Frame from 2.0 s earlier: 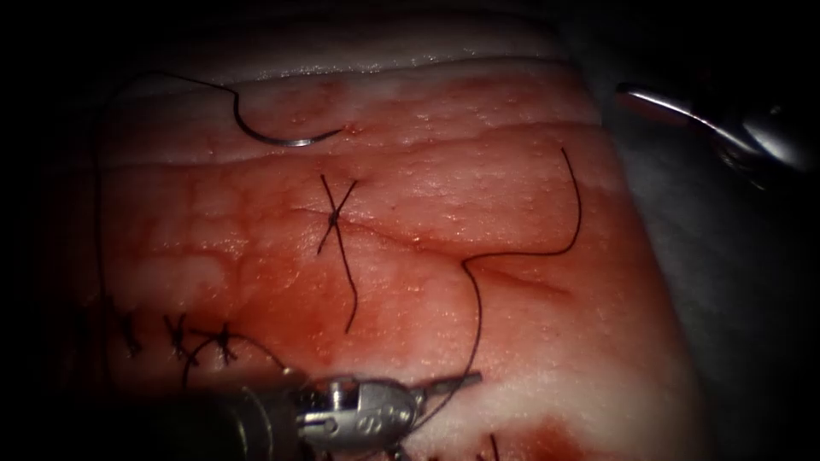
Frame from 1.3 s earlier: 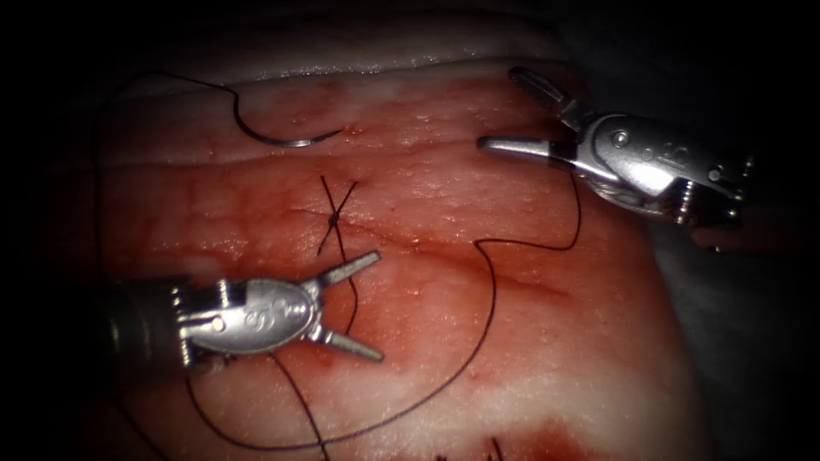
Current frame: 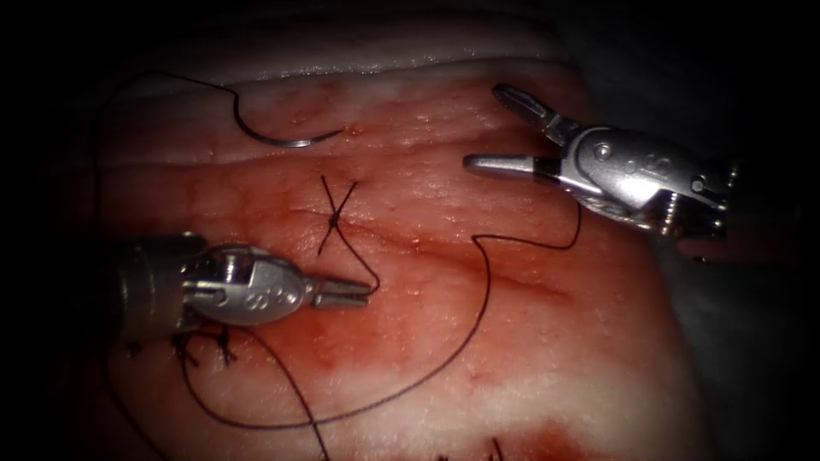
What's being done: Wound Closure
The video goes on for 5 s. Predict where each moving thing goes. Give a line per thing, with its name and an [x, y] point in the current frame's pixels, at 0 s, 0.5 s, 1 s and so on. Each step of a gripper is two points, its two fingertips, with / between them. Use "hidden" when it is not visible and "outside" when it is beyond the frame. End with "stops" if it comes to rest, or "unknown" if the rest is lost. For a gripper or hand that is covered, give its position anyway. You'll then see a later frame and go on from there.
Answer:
short black thread piece: [369, 270] [329, 262] [289, 237] [286, 238] [291, 240] [306, 243] [335, 246] [397, 239] [366, 216] [365, 220] [363, 225]
left gripper: [370, 288]/[368, 302] [329, 259]/[328, 270] [304, 231]/[304, 243] [301, 232]/[301, 244] [304, 232]/[304, 245] [296, 232]/[296, 245] [285, 216]/[287, 248] [281, 163]/[287, 274] [352, 201]/[350, 309] [363, 219]/[362, 288] [374, 237]/[374, 266]
right gripper: [495, 88]/[464, 161] [436, 117]/[413, 193] [368, 188]/[362, 265] [298, 193]/[297, 263] [267, 192]/[266, 258] [267, 183]/[263, 250] [282, 175]/[274, 243] [332, 162]/[323, 236] [309, 144]/[301, 216] [306, 149]/[298, 222] [303, 154]/[295, 228]

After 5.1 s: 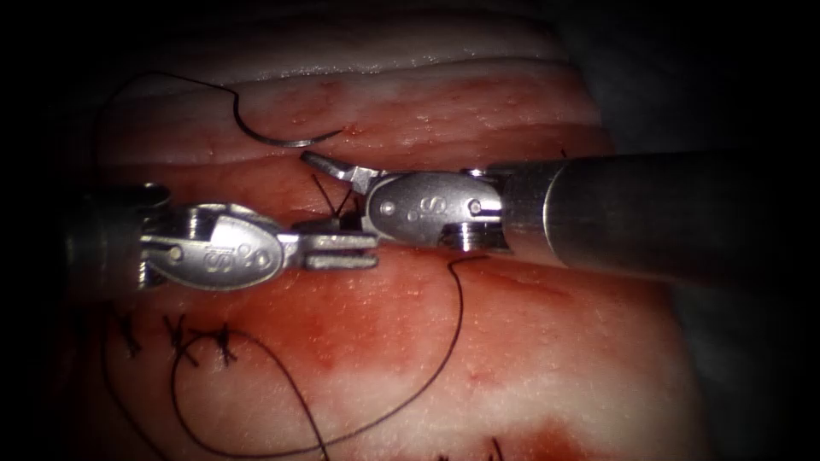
curved suture needle: [279, 138] [279, 138] [279, 138] [279, 138] [279, 138] [279, 138] [279, 130] [279, 119] [292, 119] [314, 126] [333, 161]
long black suture thread: [282, 310] [282, 310] [282, 310] [282, 310] [282, 310] [282, 310] [282, 308] [282, 307] [287, 300] [294, 289] [300, 286]
short black thread piece: [363, 225] [312, 202] [243, 143] [211, 164] [204, 167] stops
left gripper: [377, 241]/[377, 261] [324, 211]/[322, 224] [256, 156]/[256, 168] [235, 162]/[234, 195] [222, 118]/[222, 201] [288, 100]/[287, 169] [305, 104]/[306, 153] [305, 110]/[310, 142] [327, 136]/[330, 161] [364, 176]/[362, 199] [381, 236]/[374, 259]
right gripper: [302, 155]/[295, 229] [349, 141]/[341, 215] [466, 95]/[450, 166] [461, 99]/[443, 170] [458, 100]/[441, 171] [460, 100]/[444, 171] [461, 100]/[445, 170] [461, 100]/[445, 170] [464, 104]/[451, 168] [469, 111]/[461, 163] [429, 126]/[433, 164]

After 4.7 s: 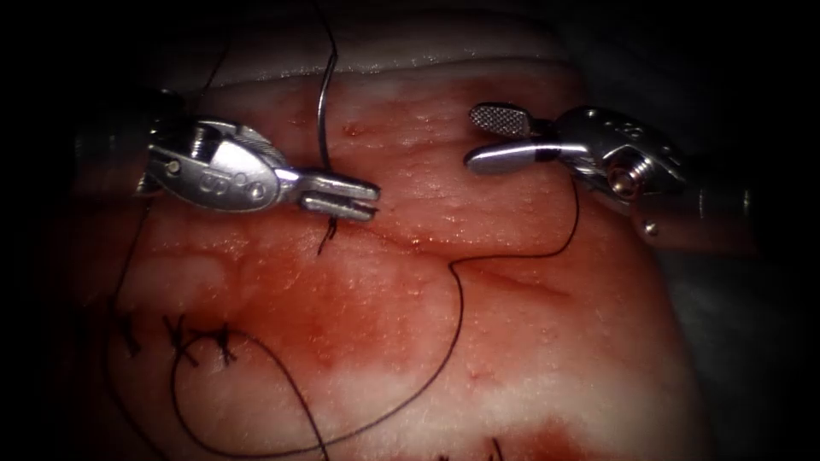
curved suture needle: [323, 128] [336, 173] [332, 179] [340, 178] [347, 183] [367, 173] [387, 162] [403, 153] [426, 155] [438, 151] [433, 139]
left gripper: [379, 192]/[374, 214] [381, 253]/[373, 276] [379, 261]/[371, 285] [389, 261]/[381, 286] [397, 268]/[389, 293] [384, 238]/[372, 308] [372, 208]/[355, 323] [373, 202]/[359, 312] [392, 231]/[388, 286] [397, 253]/[398, 275] [380, 263]/[380, 286]
right gripper: [471, 114]/[465, 161] [403, 132]/[410, 166] [347, 141]/[356, 170] [322, 148]/[331, 175] [310, 163]/[318, 188] [334, 148]/[338, 168] [357, 134]/[358, 147] [380, 118]/[378, 128] [408, 111]/[403, 123] [424, 102]/[416, 117] [420, 90]/[411, 108]

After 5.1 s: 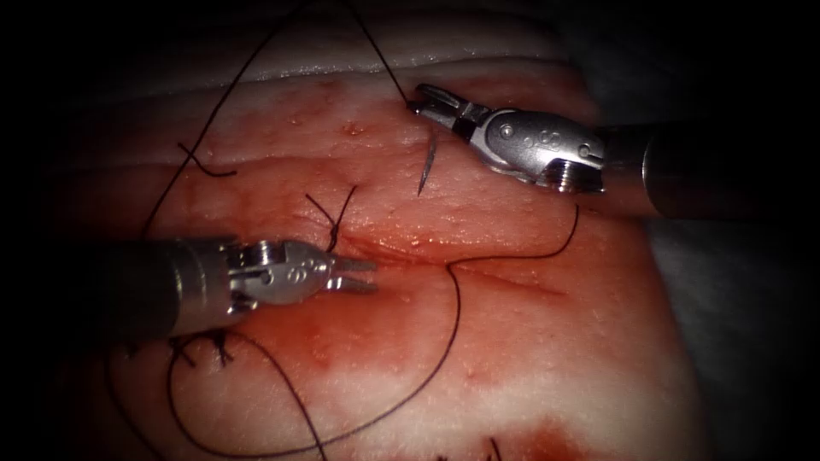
curved suture needle: [432, 137] [431, 136] [430, 137] [421, 153] [409, 188] [403, 219] [400, 235] [397, 245] [395, 246] [394, 218] [402, 197]
long black suture thread: [309, 291] [309, 293] [309, 295] [306, 302] [302, 310] [298, 318] [296, 321] [297, 320] [299, 316] [300, 311] [304, 301]
left gripper: [377, 265]/[377, 288] [377, 269]/[377, 293] [376, 272]/[376, 297] [375, 274]/[374, 298] [373, 274]/[372, 298] [371, 271]/[370, 295] [370, 271]/[369, 295] [368, 272]/[367, 295] [369, 274]/[368, 297] [375, 278]/[375, 301] [376, 284]/[376, 306]
right gripper: [419, 87]/[410, 106] [418, 89]/[409, 108] [416, 93]/[407, 113] [404, 115]/[395, 135] [389, 151]/[382, 171] [386, 182]/[377, 201] [386, 197]/[375, 216] [382, 209]/[371, 228] [378, 206]/[369, 225] [382, 166]/[373, 185] [389, 140]/[377, 155]

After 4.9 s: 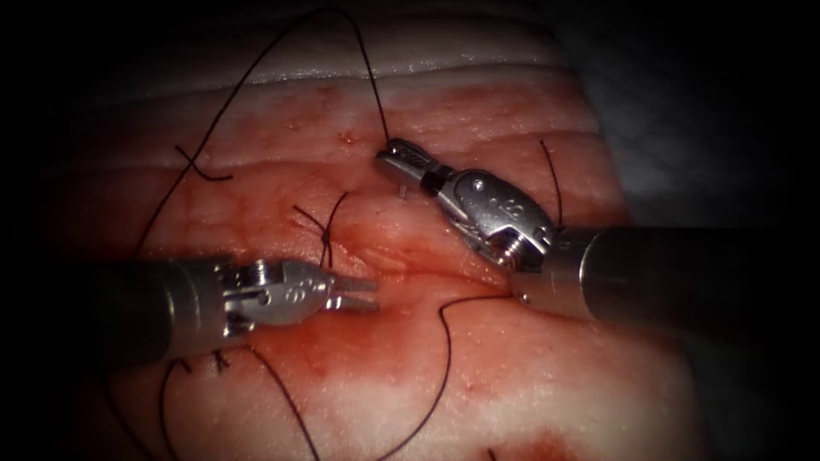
curved suture needle: [402, 199] [401, 193] [393, 210] [388, 223] [398, 218] [404, 208] [402, 200] [398, 224] [396, 248] [402, 235] [406, 228]
left gripper: [377, 284]/[377, 306] [374, 282]/[373, 303] [369, 278]/[369, 301] [365, 275]/[365, 300] [366, 276]/[366, 299] [366, 277]/[366, 298] [365, 278]/[365, 298] [365, 278]/[365, 298] [368, 276]/[367, 293] [389, 264]/[381, 301] [408, 257]/[396, 302]
right gripper: [388, 142]/[377, 158] [391, 131]/[381, 145] [382, 148]/[365, 166] [378, 158]/[354, 183] [392, 142]/[362, 181] [396, 130]/[371, 166] [389, 133]/[379, 146] [384, 164]/[375, 174] [382, 184]/[373, 197] [406, 158]/[390, 183] [422, 146]/[402, 177]

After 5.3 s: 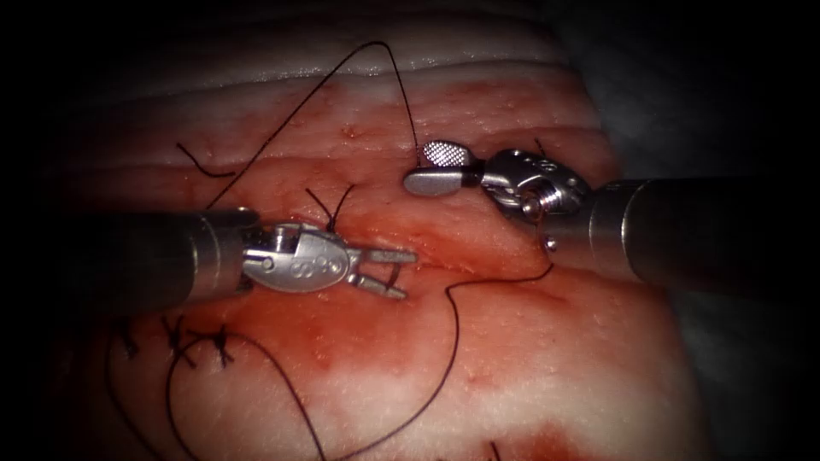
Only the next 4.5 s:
curved suture needle: [406, 228] [401, 247] [389, 264] [374, 266] [373, 159] [369, 78] [386, 160] [398, 195] [403, 204] [413, 217]
long black suture thread: [315, 302] [314, 311] [314, 318] [313, 323] [315, 317] [317, 309] [320, 318] stops
left gripper: [416, 259]/[406, 296] [407, 269]/[402, 288] [397, 274]/[390, 292] [374, 269]/[363, 289] [365, 173]/[356, 197] [371, 110]/[366, 136] [394, 213]/[392, 238] [414, 253]/[413, 275] [424, 260]/[423, 281] [434, 274]/[434, 295]
right gripper: [424, 151]/[404, 182] [430, 149]/[411, 181] [431, 144]/[412, 176] [434, 148]/[415, 180] [442, 149]/[424, 181] [454, 141]/[436, 171] [454, 143]/[440, 169] [428, 171]/[419, 193] [406, 187]/[400, 201] [389, 202]/[386, 212]

